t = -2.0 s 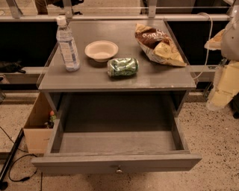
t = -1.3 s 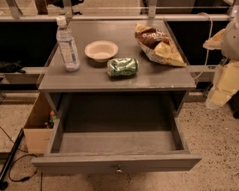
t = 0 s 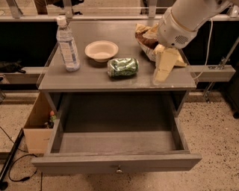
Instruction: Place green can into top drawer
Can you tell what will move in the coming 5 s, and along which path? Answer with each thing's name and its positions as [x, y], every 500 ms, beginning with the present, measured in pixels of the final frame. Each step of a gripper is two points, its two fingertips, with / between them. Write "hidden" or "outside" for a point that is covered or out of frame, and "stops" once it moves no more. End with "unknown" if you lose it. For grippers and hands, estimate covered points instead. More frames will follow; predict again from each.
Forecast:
robot gripper with yellow fingers: [158, 81]/[144, 35] [142, 72]/[135, 28] [133, 68]/[127, 26] [126, 69]/[121, 29] [126, 74]/[120, 36] [127, 78]/[122, 42] [130, 81]/[125, 47] [128, 79]/[124, 51] [127, 77]/[124, 53] [126, 75]/[124, 55] [125, 73]/[124, 57]

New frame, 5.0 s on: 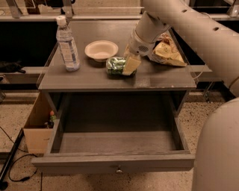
green can: [121, 66] [129, 63] [138, 60] [149, 64] [168, 82] [166, 87] [159, 103] [156, 111] [151, 113] [143, 111] [140, 109]
robot gripper with yellow fingers: [125, 73]/[124, 57] [134, 72]/[134, 54] [143, 71]/[143, 50] [155, 76]/[156, 53] [173, 95]/[174, 70] [171, 100]/[173, 75] [164, 116]/[167, 93] [160, 125]/[163, 102] [155, 127]/[158, 105] [146, 123]/[151, 104] [142, 120]/[147, 103]

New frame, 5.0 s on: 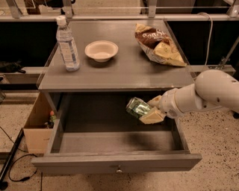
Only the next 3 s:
green can: [140, 109] [137, 111] [134, 118] [133, 121] [133, 125] [134, 126] [134, 128]
robot gripper with yellow fingers: [142, 120]/[147, 103] [139, 122]/[144, 106] [136, 128]/[141, 112] [135, 131]/[140, 115] [135, 134]/[140, 118] [136, 136]/[140, 120] [136, 137]/[141, 122]

